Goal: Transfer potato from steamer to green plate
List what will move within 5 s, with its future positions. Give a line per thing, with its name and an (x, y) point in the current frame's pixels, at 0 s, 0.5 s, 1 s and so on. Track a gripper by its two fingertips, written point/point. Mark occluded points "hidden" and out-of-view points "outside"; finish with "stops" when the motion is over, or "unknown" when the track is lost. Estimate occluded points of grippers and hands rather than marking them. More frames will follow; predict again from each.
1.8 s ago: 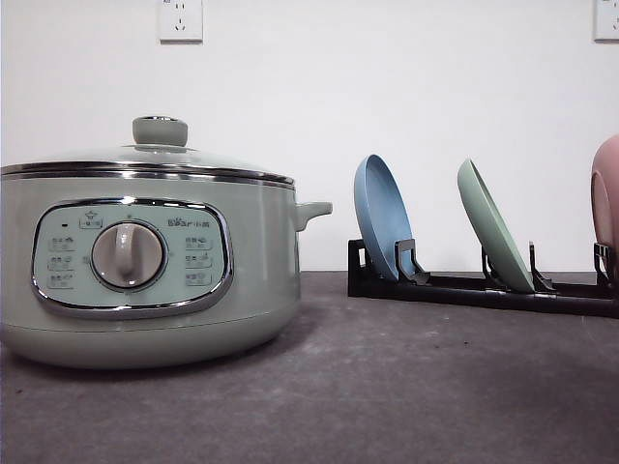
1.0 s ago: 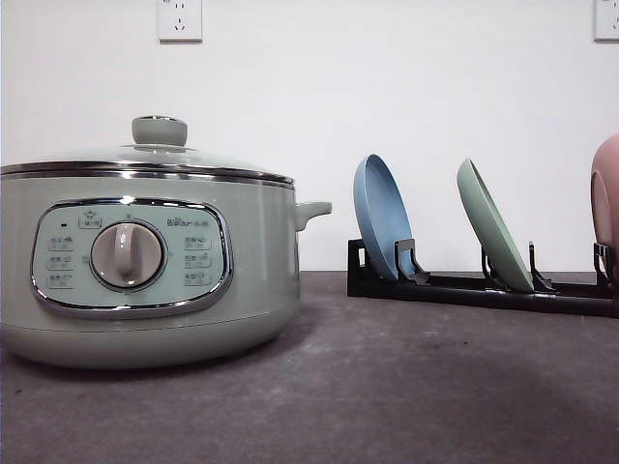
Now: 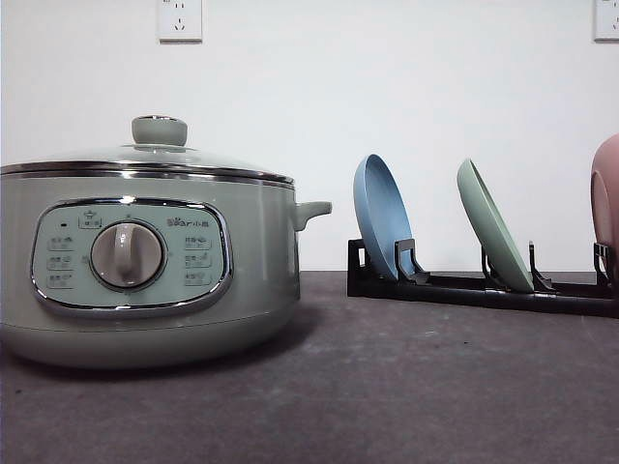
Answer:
green plate: (495, 226) (495, 226) (495, 226) (495, 226) (495, 226) (495, 226) (495, 226) (495, 227) (495, 228) (500, 118) (501, 132)
robot's right gripper: outside outside outside outside outside (456, 49)/(494, 73) (440, 151)/(473, 165) (449, 178)/(455, 181) (450, 178)/(450, 178) (452, 36)/(452, 37) outside

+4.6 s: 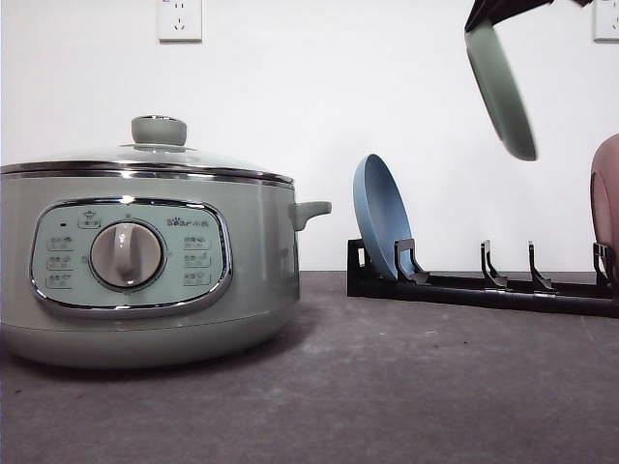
green plate: (501, 89) (501, 148) (501, 206) (493, 273) (482, 349) (482, 362) stops
robot's left gripper: outside outside outside outside outside outside outside outside outside outside (161, 88)/(207, 69)
robot's right gripper: (457, 25)/(458, 26) outside (447, 73)/(447, 73) (425, 255)/(426, 255) (424, 395)/(425, 393) (420, 415)/(441, 386) (365, 118)/(394, 123) outside outside stops

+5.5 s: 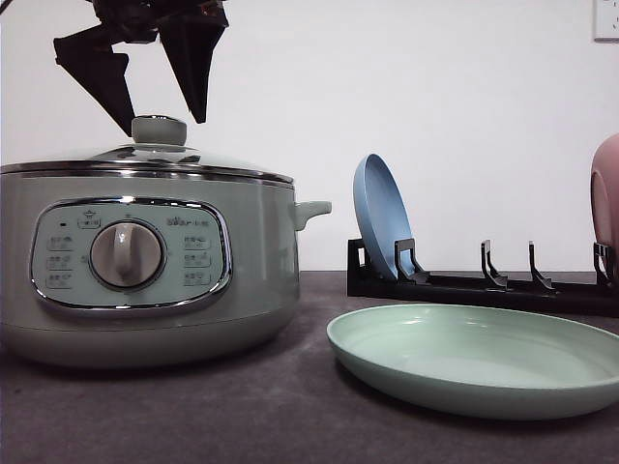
glass steamer lid: (149, 159) (149, 159) (137, 143) (111, 109) (84, 75) (28, 57) (4, 57) stops
robot's left gripper: (178, 165)/(223, 154) (182, 178)/(221, 169) (187, 177)/(201, 174) (192, 173)/(192, 173) (145, 95)/(145, 95) (26, 39)/(26, 39) outside stops
robot's right gripper: outside outside outside outside outside outside outside outside (183, 21)/(227, 58) (119, 156)/(176, 172) (118, 217)/(176, 225)

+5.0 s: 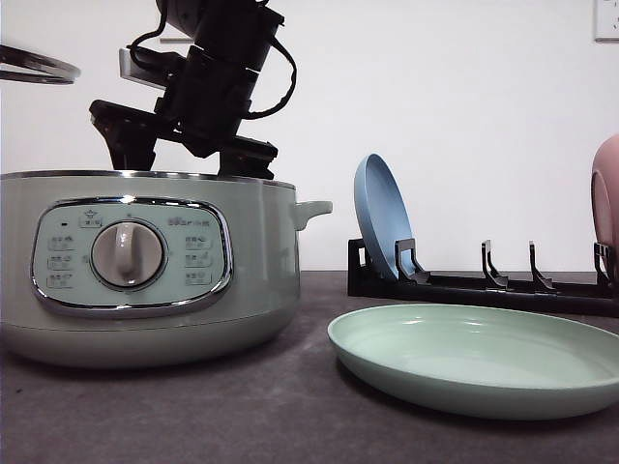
glass steamer lid: (2, 58) (2, 58) (2, 58) (2, 58) (4, 54) (19, 43) (43, 37) (62, 33) (101, 23) (123, 35) (137, 93)
orange-brown potato: hidden hidden hidden (182, 188) (274, 14) (451, 14) (510, 158) (476, 304) (469, 326) (467, 334) (467, 334)
robot's left gripper: outside outside outside outside outside (34, 36)/(34, 36) (69, 32)/(69, 32) (88, 29)/(88, 29) (137, 15)/(137, 15) (151, 14)/(151, 14) (182, 99)/(182, 99)
robot's right gripper: (118, 218)/(176, 226) (116, 246)/(176, 251) (133, 265)/(164, 267) (142, 208)/(161, 211) (256, 11)/(271, 19) (420, 18)/(435, 26) (463, 167)/(482, 175) (431, 303)/(454, 311) (417, 327)/(477, 345) (427, 263)/(490, 284) (470, 111)/(530, 142)

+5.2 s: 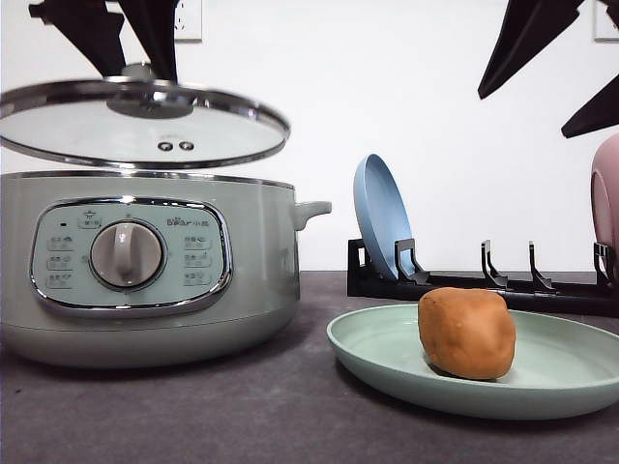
glass steamer lid: (142, 119) (142, 143) (145, 148) (147, 155) stops
robot's left gripper: (184, 126)/(184, 126) (187, 154)/(187, 154) (192, 158)/(192, 158) (189, 170)/(189, 170) (170, 178)/(205, 170) (162, 141)/(204, 130) outside outside outside outside outside
robot's right gripper: (483, 89)/(543, 121) (486, 86)/(546, 119) (486, 87)/(546, 119) (486, 87)/(546, 119) (485, 86)/(545, 119) (480, 84)/(538, 118) (458, 78)/(509, 131) (473, 97)/(526, 157) (500, 128)/(500, 129) stops

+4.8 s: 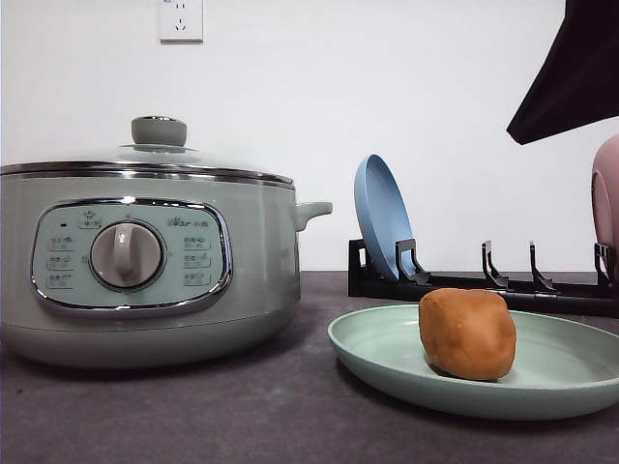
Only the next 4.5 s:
robot's right gripper: (500, 128)/(500, 129) (500, 128)/(500, 129) (500, 128)/(500, 129) (500, 128)/(500, 129) (500, 128)/(500, 129) (500, 128)/(500, 129) (512, 124)/(512, 124) outside outside outside

